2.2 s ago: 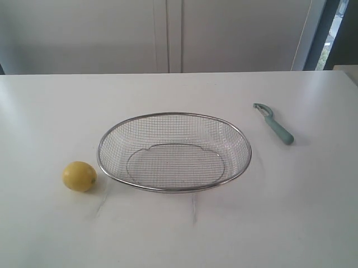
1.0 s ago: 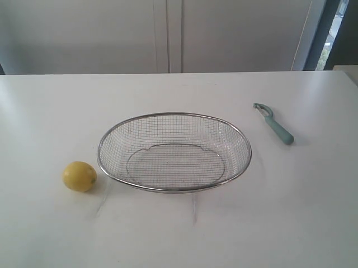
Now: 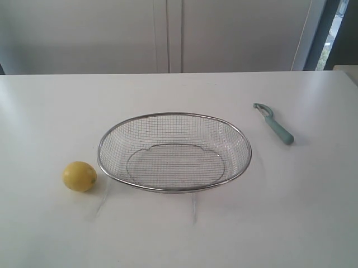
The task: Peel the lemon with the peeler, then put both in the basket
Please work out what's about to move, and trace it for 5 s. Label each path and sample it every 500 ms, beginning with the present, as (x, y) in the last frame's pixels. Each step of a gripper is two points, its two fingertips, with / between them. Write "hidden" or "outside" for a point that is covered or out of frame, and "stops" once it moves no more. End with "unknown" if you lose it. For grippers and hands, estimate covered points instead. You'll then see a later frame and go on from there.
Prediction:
robot's right gripper: outside outside outside outside (347, 15)/(347, 15) (297, 100)/(297, 100) (288, 116)/(288, 116) (287, 120)/(287, 120) (269, 121)/(287, 113) (267, 126)/(285, 118) (266, 135)/(284, 127)

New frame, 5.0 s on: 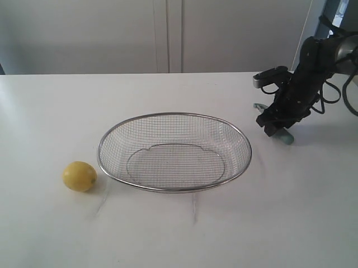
teal peeler: (275, 124) (275, 124) (273, 124) (276, 116) (281, 106) (299, 92) (323, 82) (300, 92) (294, 89) stops
robot's right gripper: (266, 135)/(284, 127) (267, 136)/(282, 130) (270, 135)/(279, 131) (275, 120)/(285, 118) (276, 117)/(287, 116) (289, 105)/(302, 104) (316, 96)/(332, 94) (295, 109)/(309, 106) (289, 106)/(302, 102) stops

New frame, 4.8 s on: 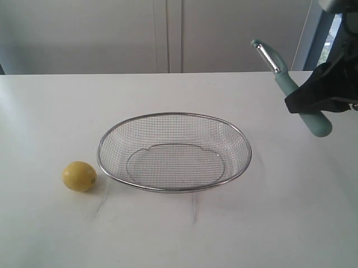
robot's left gripper: outside outside outside outside outside outside outside outside (9, 70)/(11, 71) (35, 107)/(36, 109) (66, 138)/(66, 140)

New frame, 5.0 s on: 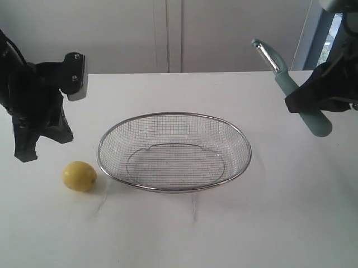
yellow lemon: (79, 176) (79, 176) (79, 176) (79, 176) (79, 176) (79, 176) (79, 176) (78, 181) (74, 159) (82, 129) (115, 94)
robot's left gripper: (66, 138)/(66, 140) (78, 143)/(63, 180) (85, 151)/(70, 186) (88, 157)/(75, 191) (89, 163)/(76, 196) (90, 168)/(78, 201) (91, 168)/(79, 200) (87, 174)/(78, 203) (83, 151)/(76, 182) (86, 120)/(87, 152) (121, 92)/(133, 115)

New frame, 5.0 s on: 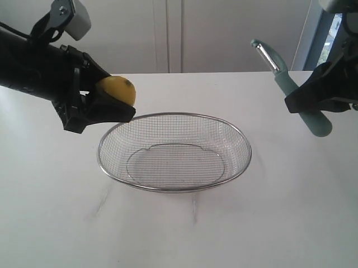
yellow lemon: (115, 94) (121, 91) (122, 90) (121, 89) (120, 86) (124, 83) (137, 54) (165, 83) (170, 88) (169, 86) (165, 89)
teal peeler: (293, 88) (293, 88) (292, 86) (272, 105) (257, 125) (218, 134) (201, 127) (199, 120) (194, 122) (191, 125) (191, 125)
robot's left gripper: (121, 92)/(133, 115) (128, 91)/(140, 111) (128, 91)/(140, 111) (128, 90)/(140, 111) (128, 89)/(140, 110) (127, 85)/(141, 105) (148, 47)/(161, 65) (174, 81)/(184, 109) (177, 75)/(193, 106) (176, 74)/(192, 105) (167, 79)/(184, 109)
robot's right gripper: (288, 105)/(301, 101) (288, 105)/(301, 101) (287, 105)/(300, 101) (263, 118)/(275, 119) (250, 134)/(262, 136) (212, 144)/(221, 147) (192, 137)/(200, 141) (191, 133)/(200, 137) (184, 136)/(193, 140) stops

